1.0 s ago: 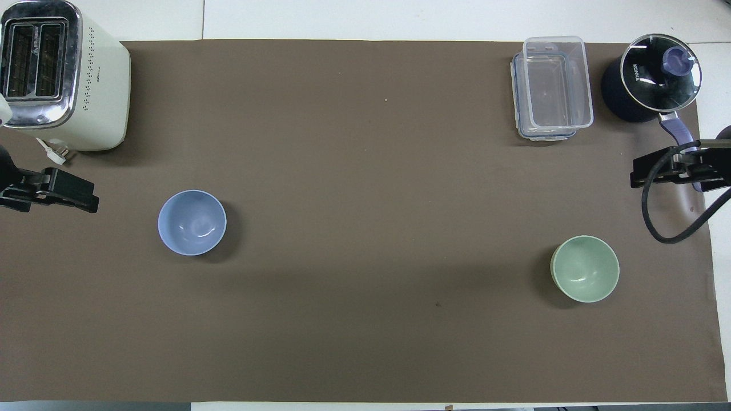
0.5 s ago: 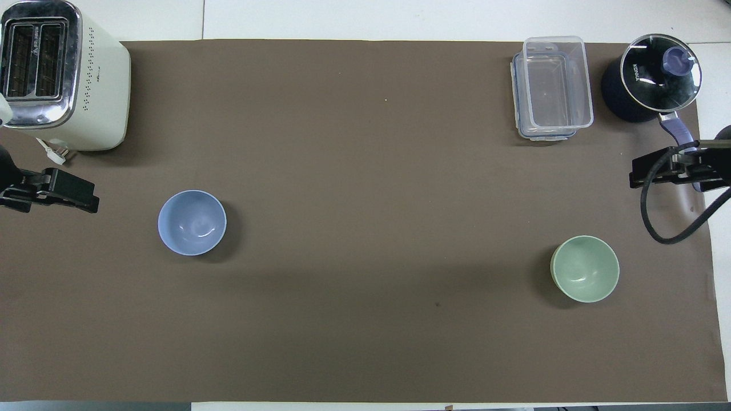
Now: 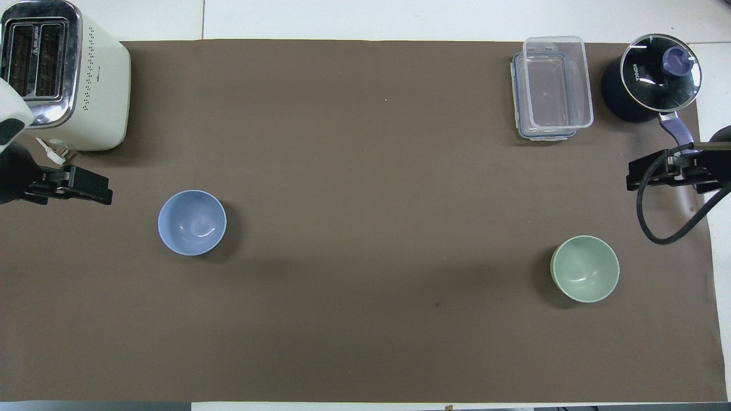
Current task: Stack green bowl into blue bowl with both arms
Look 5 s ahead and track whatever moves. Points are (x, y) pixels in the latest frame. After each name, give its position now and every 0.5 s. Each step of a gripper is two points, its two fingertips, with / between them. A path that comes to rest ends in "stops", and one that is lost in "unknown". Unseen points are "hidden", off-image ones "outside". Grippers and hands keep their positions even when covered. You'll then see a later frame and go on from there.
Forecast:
blue bowl: (192, 223) (192, 223) (192, 223) (193, 223) (203, 216) (276, 213) (366, 240) stops
green bowl: (585, 269) (585, 269) (585, 269) (585, 269) (585, 269) (588, 267) (592, 259) (583, 228) (495, 224) (407, 235) (369, 236)
robot's left gripper: (105, 196)/(45, 197) (165, 223)/(120, 222) (176, 227)/(142, 225) (179, 225)/(158, 224) (166, 217)/(165, 217) (268, 206)/(266, 206) (336, 242)/(335, 243) (343, 242)/(326, 244) (274, 192)/(228, 202) (119, 192)/(64, 195) (81, 207)/(18, 209)
robot's right gripper: (698, 185)/(632, 183) (694, 197)/(629, 194) (670, 243)/(618, 241) (652, 256)/(607, 259) (639, 267)/(598, 270) (619, 270)/(607, 271) (625, 257)/(623, 257) (619, 225)/(617, 225) (528, 225)/(525, 225) (437, 237)/(435, 237) (402, 238)/(399, 238)

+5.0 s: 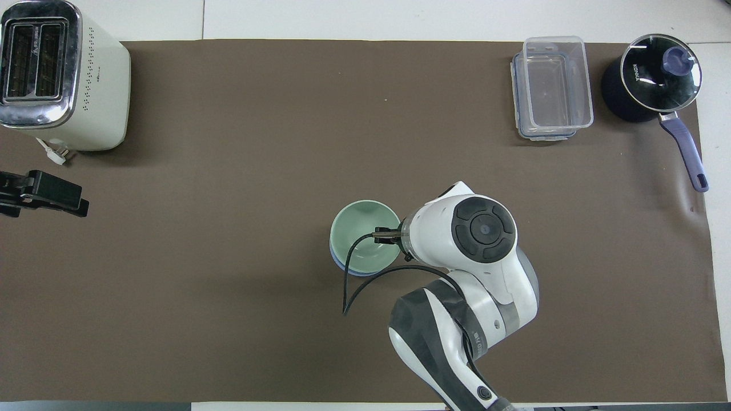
robot's left gripper: (81, 208)/(18, 209) (82, 208)/(19, 209) (82, 208)/(18, 209) (74, 207)/(11, 210) (78, 208)/(15, 210) (81, 208)/(17, 209) (81, 208)/(17, 209) (80, 208)/(16, 209) (63, 213)/outside (62, 221)/outside (76, 229)/(10, 230)
robot's right gripper: (401, 239)/(398, 238) (393, 244)/(391, 244) (396, 247)/(394, 247) (406, 245)/(383, 244) (471, 229)/(426, 226) (551, 211)/(504, 207) (600, 202)/(551, 198) (636, 192)/(583, 189) (675, 178)/(614, 175) (695, 193)/(630, 189) (696, 194)/(631, 190)

